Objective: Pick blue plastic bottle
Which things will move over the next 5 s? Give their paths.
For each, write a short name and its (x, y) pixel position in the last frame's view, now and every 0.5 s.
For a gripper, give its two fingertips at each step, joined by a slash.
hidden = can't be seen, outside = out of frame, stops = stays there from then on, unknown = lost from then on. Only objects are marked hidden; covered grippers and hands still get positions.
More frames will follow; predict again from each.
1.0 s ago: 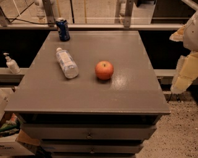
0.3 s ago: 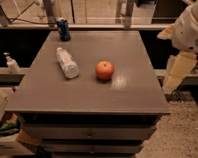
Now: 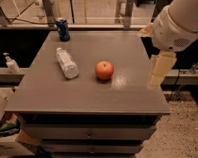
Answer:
robot gripper: (138, 34)/(151, 88) (114, 32)/(132, 86) (94, 33)/(118, 84) (80, 33)/(110, 82) (78, 31)/(110, 81) (66, 26)/(105, 70) (56, 28)/(100, 61) (49, 34)/(94, 57) (43, 43)/(89, 56) (42, 50)/(86, 57) (42, 55)/(85, 58)

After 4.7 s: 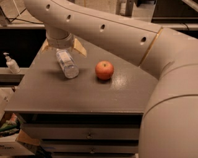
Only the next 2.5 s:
clear plastic bottle with blue label: (67, 63) (67, 63) (67, 63) (65, 63) (64, 62) (59, 57)
robot gripper: (41, 52)/(86, 57) (43, 56)/(85, 58) (48, 60)/(81, 61) (52, 62)/(76, 63) (55, 62)/(74, 63) (50, 57)/(69, 60)

